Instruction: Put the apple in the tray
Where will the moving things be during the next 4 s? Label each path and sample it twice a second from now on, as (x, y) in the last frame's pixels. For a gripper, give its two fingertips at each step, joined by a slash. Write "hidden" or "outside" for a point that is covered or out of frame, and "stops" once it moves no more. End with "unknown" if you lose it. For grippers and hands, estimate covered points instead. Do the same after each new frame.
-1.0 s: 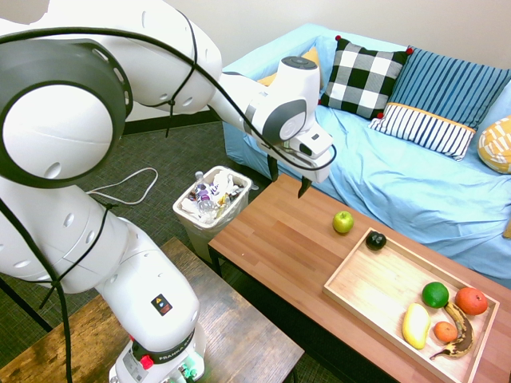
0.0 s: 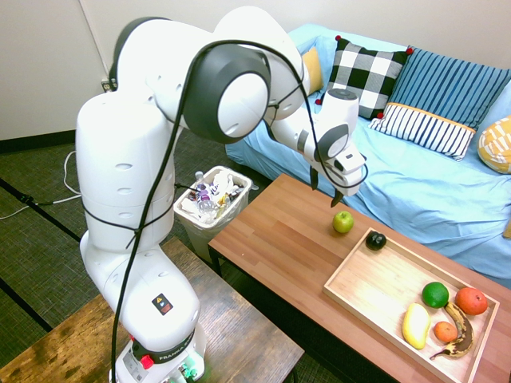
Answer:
green apple: (343, 222) (343, 222) (343, 222) (343, 222) (343, 221) (368, 211) (392, 253) (385, 271) (378, 278)
gripper: (335, 204)/(319, 188) (348, 214)/(334, 198) (350, 226)/(338, 210) (352, 228)/(340, 213) (350, 228)/(339, 214) (377, 218)/(366, 204) (404, 262)/(393, 244) (389, 282)/(380, 264) (384, 286)/(375, 268)

